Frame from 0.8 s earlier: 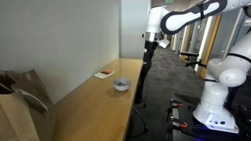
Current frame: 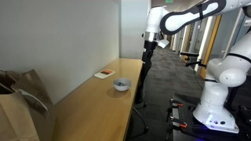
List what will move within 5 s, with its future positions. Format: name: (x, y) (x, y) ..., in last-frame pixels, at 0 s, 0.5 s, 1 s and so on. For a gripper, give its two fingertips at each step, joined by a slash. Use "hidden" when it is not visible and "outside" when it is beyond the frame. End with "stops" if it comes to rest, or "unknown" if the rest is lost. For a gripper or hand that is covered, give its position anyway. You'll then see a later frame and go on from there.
green and grey marker: (122, 85) (122, 85) (122, 85) (122, 85) (122, 85) (122, 85) (122, 82) (126, 76) (132, 72) (131, 75) hidden
gripper: (148, 63)/(144, 66) (138, 65)/(132, 67) (130, 73)/(122, 74) (126, 79)/(118, 81) (123, 84)/(116, 85) (121, 85)/(119, 85) (119, 83)/(117, 83) (123, 73)/(121, 73) (129, 70)/(128, 70) (128, 73)/(126, 74) (127, 73)/(124, 74)

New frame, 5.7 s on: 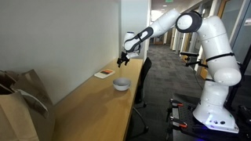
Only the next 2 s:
gripper: (125, 66)/(119, 67) (125, 63)/(119, 64) (126, 61)/(120, 62) stops

